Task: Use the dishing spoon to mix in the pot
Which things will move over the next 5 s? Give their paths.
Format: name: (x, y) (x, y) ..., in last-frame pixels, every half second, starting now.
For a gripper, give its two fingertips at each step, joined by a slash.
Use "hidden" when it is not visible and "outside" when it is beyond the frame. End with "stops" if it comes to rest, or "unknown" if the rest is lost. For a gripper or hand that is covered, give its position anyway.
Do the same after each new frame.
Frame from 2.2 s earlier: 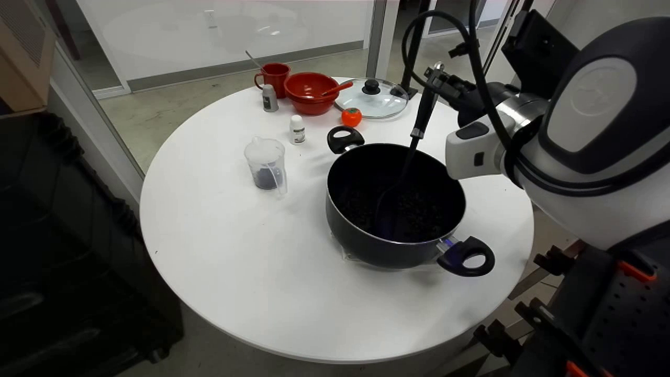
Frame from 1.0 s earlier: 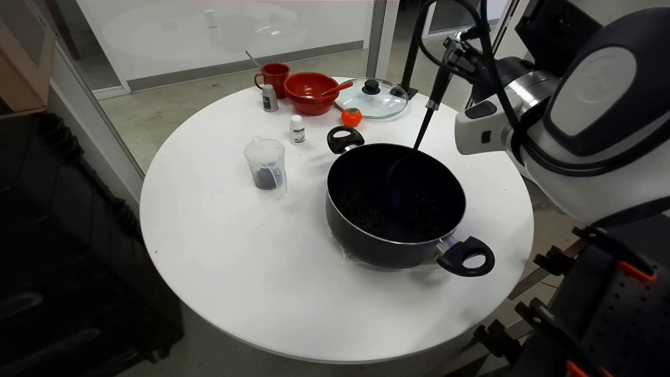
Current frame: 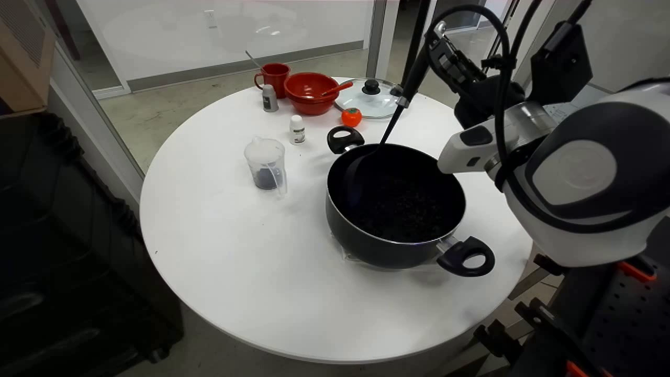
black dishing spoon: (389, 120) (402, 114) (415, 111) (423, 133) (431, 155) (415, 152) (393, 134) (395, 112) (409, 93) (411, 69) (418, 49)
gripper: (424, 33)/(433, 42) (426, 33)/(432, 41) (453, 31)/(460, 38) (455, 51)/(464, 56) (439, 76)/(450, 80) (423, 75)/(433, 80) (417, 44)/(425, 52) (430, 24)/(437, 33) (456, 14)/(464, 24) outside outside

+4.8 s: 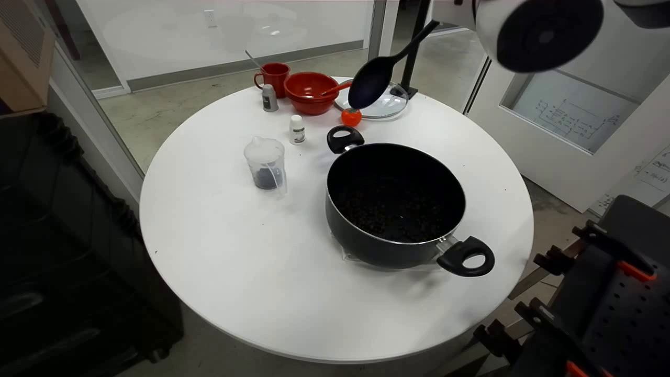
black dishing spoon: (404, 50) (439, 49) (466, 73) (464, 66) (469, 82) (475, 129) (478, 133) (484, 153) (484, 167) (468, 170) (449, 167)
gripper: outside outside/(525, 3) (540, 36)/(546, 50) (546, 52)/(547, 64) (546, 84)/(545, 93) (539, 109)/(541, 117) (543, 108)/(545, 115) (552, 139)/(557, 147) (551, 152)/(557, 161) (534, 164)/(541, 172) (511, 165)/(518, 171)

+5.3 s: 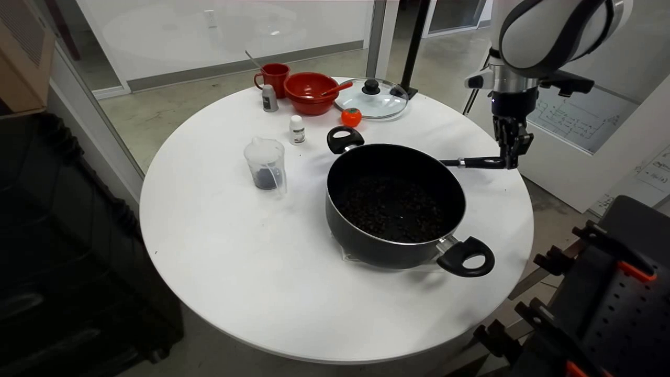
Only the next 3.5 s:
black dishing spoon: (441, 164) (425, 144) (425, 129) (447, 147) (459, 164) (461, 167) stops
gripper: (505, 161)/(511, 167) (484, 132)/(490, 139) (480, 112)/(486, 120) (497, 129)/(504, 138) (512, 158)/(521, 166) (518, 162)/(535, 175) (513, 151)/(545, 173) (509, 116)/(546, 138)

